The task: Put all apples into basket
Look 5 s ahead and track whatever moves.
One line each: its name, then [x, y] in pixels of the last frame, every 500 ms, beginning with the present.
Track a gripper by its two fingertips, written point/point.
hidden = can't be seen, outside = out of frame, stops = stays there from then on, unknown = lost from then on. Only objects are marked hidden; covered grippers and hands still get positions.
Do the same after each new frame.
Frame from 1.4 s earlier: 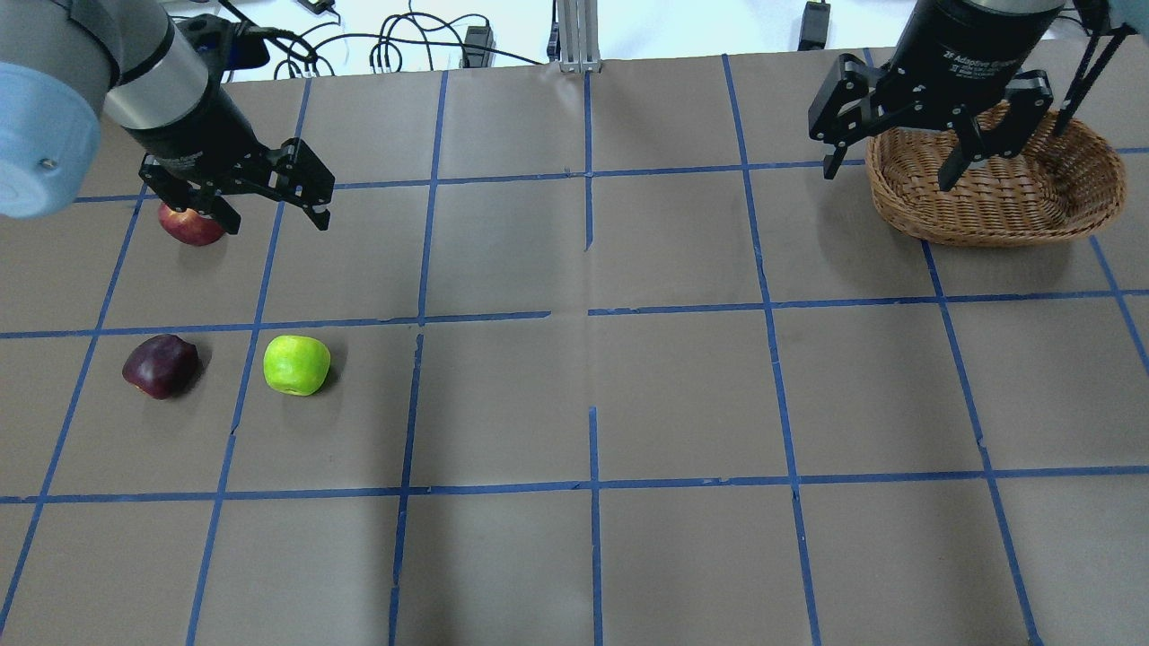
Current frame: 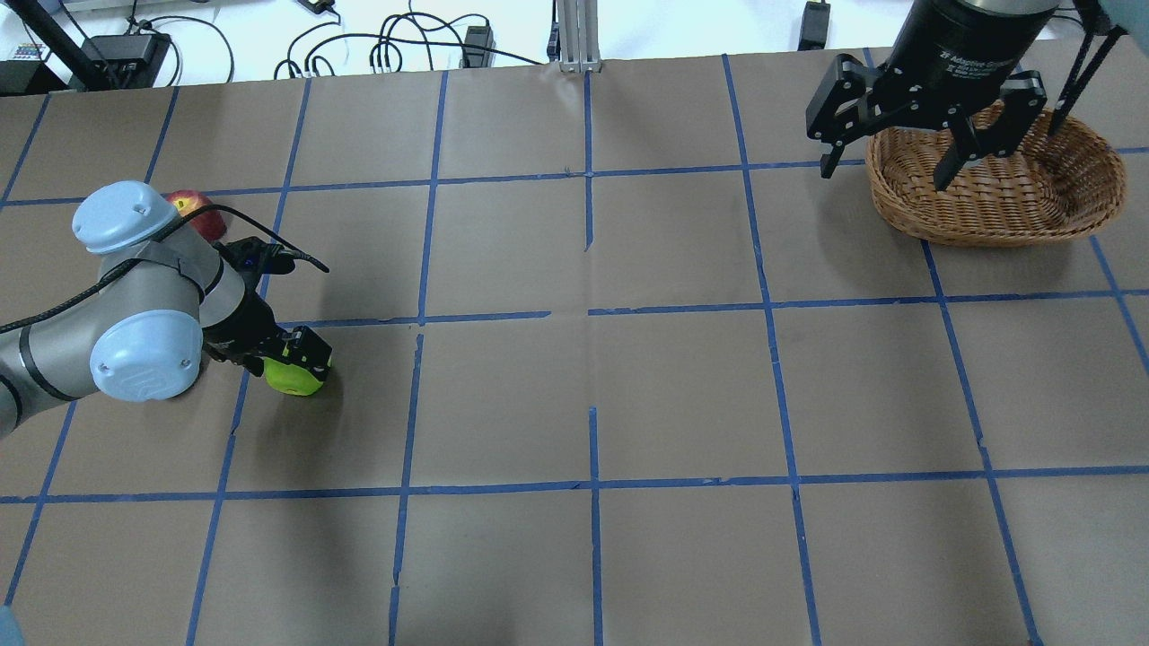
green apple: [296, 364] [308, 340] [465, 306] [538, 304] [579, 312] stops
dark purple apple: hidden [162, 366] [162, 366] [162, 366] [162, 366] [162, 366] [162, 366] [162, 366] [162, 366] [163, 363] [205, 330]
robot's left gripper: [269, 371]/[326, 372] [281, 349]/[335, 346] [434, 311]/[490, 294] [546, 317]/[599, 297] [544, 308]/[607, 289] [396, 264]/[467, 256] [220, 288]/[287, 298] [129, 321]/[182, 342] [140, 356]/[189, 381] [146, 360]/[189, 380] [202, 316]/[251, 325]
robot's right gripper: [829, 171]/[933, 182] [830, 169]/[933, 180] [832, 169]/[935, 180] [834, 169]/[937, 180] [847, 169]/[950, 181] [832, 170]/[933, 183] [691, 182]/[775, 190] [586, 249]/[658, 248] [565, 291]/[630, 289] [554, 303]/[619, 301] [550, 301]/[612, 300]

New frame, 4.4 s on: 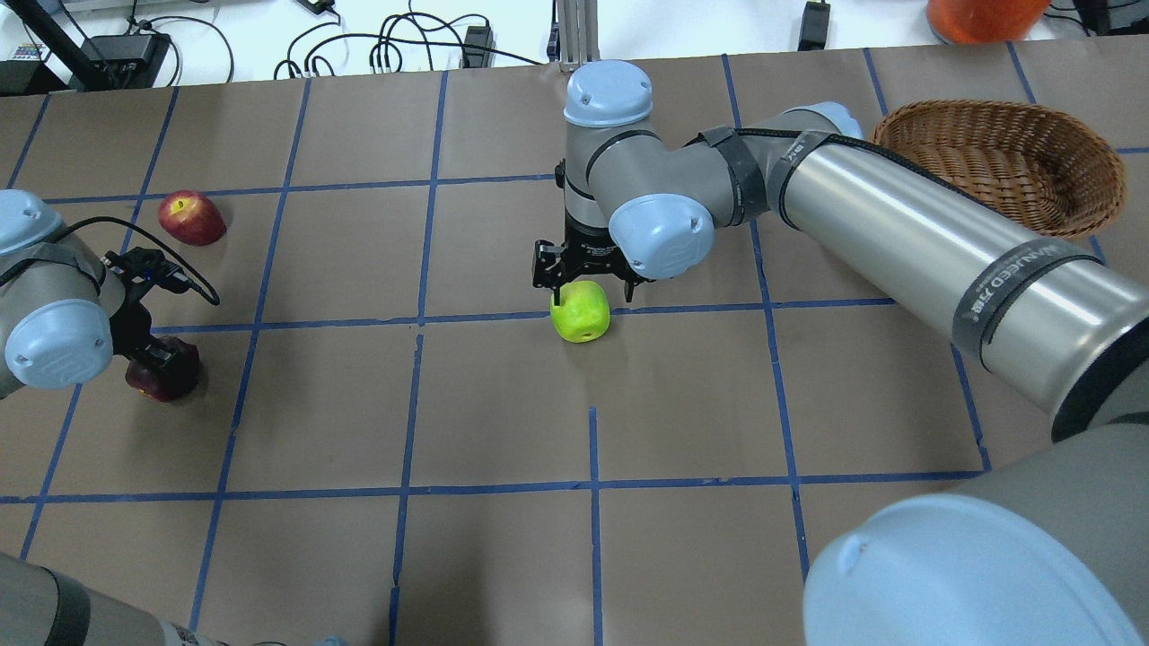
green apple: [580, 310] [580, 310] [603, 298] [678, 260] [762, 218] [947, 155] [1056, 152] [1059, 166] [1062, 179] [1065, 188] [1065, 188]
dark purple apple: [162, 366] [188, 342] [268, 310] [400, 299] [529, 292] [596, 323] stops
robot's left gripper: [144, 362]/[189, 385] [174, 334]/[219, 347] [296, 297]/[348, 294] [399, 297]/[450, 282] [532, 310]/[580, 292] [571, 329]/[621, 309] [506, 250]/[567, 222] [321, 194]/[388, 183] [167, 194]/[226, 201] [143, 197]/[195, 212] [162, 215]/[211, 227]
robot's right gripper: [557, 301]/[622, 299] [550, 302]/[614, 300] [554, 301]/[611, 300] [589, 277]/[646, 277] [780, 183]/[841, 191] [964, 132]/[1029, 129] [1029, 146]/[1091, 136] [1040, 158]/[1100, 147] [1036, 147]/[1108, 133] [928, 138]/[998, 118] [709, 204]/[773, 186]

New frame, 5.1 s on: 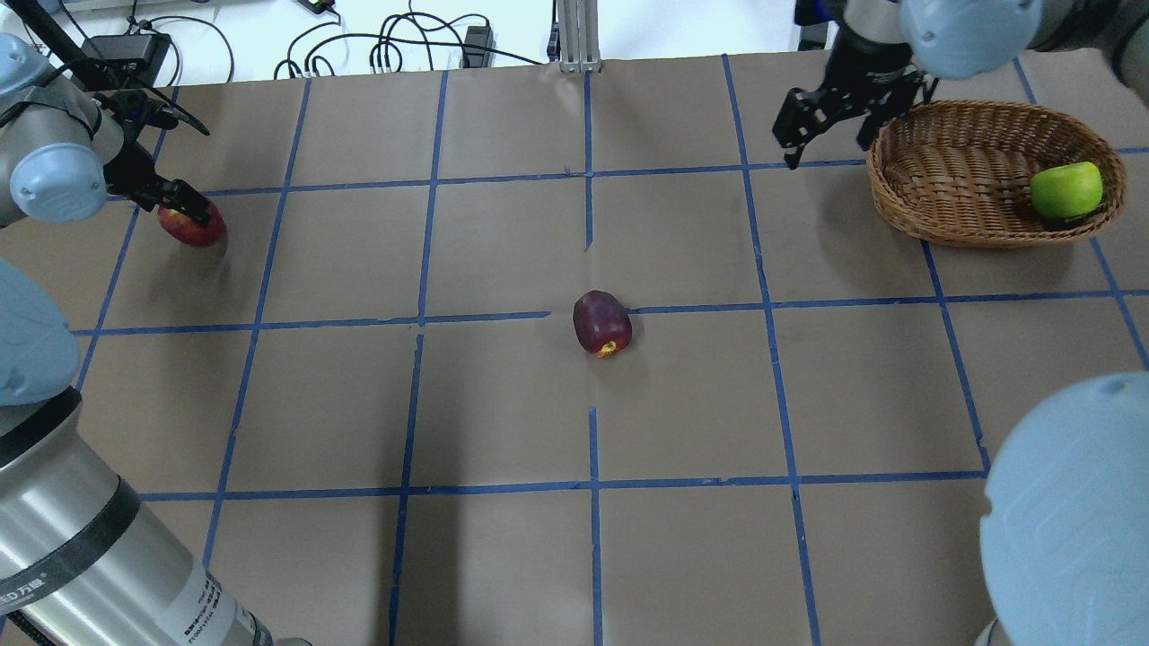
dark purple apple: [603, 323] [603, 323] [603, 323] [605, 323] [626, 305] [751, 240] [933, 169] [1006, 162] [998, 166] [993, 169] [989, 173]
red apple: [192, 217] [195, 209] [233, 195] [328, 198] [447, 225] [520, 262] [599, 299] [603, 312] stops
robot's left gripper: [163, 215]/[212, 228] [174, 214]/[216, 222] [207, 198]/[258, 193] [325, 201]/[381, 186] [423, 240]/[478, 223] [508, 269]/[561, 253] [573, 309]/[624, 297] [572, 313]/[628, 300] [510, 282]/[580, 263] [390, 248]/[477, 236] [310, 225]/[402, 215]
robot's right gripper: [695, 214]/[758, 195] [596, 293]/[657, 274] [575, 322]/[635, 305] [577, 336]/[636, 320] [588, 322]/[636, 311] [707, 240]/[761, 240] [909, 166]/[966, 167] [981, 163]/[1036, 159] [971, 166]/[1025, 160] [953, 149]/[1022, 140] [781, 166]/[851, 151]

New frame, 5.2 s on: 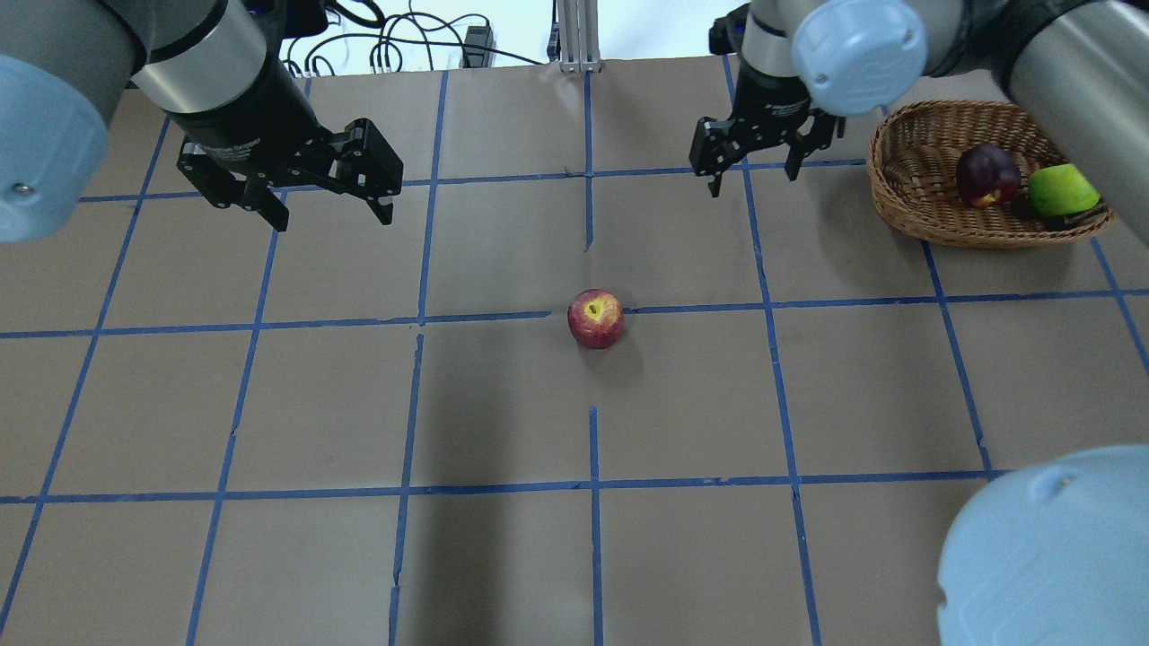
red apple: [596, 318] [596, 318] [596, 318] [596, 317] [606, 308] [747, 243] [889, 178] [952, 150] stops
robot's left gripper: [289, 224]/[384, 217] [273, 238]/[370, 233] [272, 267]/[370, 257] [275, 267]/[372, 255] [274, 265]/[372, 254] [274, 261]/[372, 249] stops
robot's right gripper: [709, 196]/[780, 182] [597, 278]/[665, 275] [564, 311]/[628, 312] [564, 323]/[627, 323] [570, 313]/[622, 313] [668, 237]/[724, 243] [877, 155]/[939, 155] [927, 156]/[985, 150] [924, 172]/[981, 168] [924, 179]/[991, 174] [923, 166]/[1000, 170]

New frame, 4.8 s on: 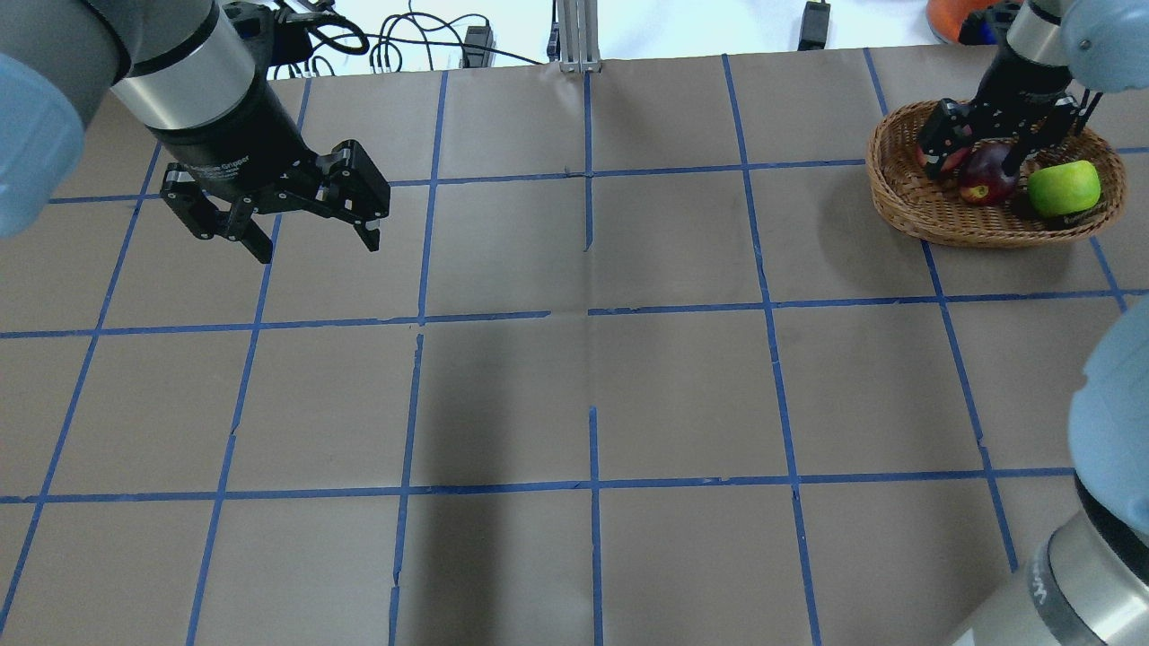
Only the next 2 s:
robot's right gripper: [931, 174]/[1002, 172] [888, 168]/[973, 178] [805, 202]/[902, 214] [801, 210]/[903, 223] [806, 214]/[910, 227]

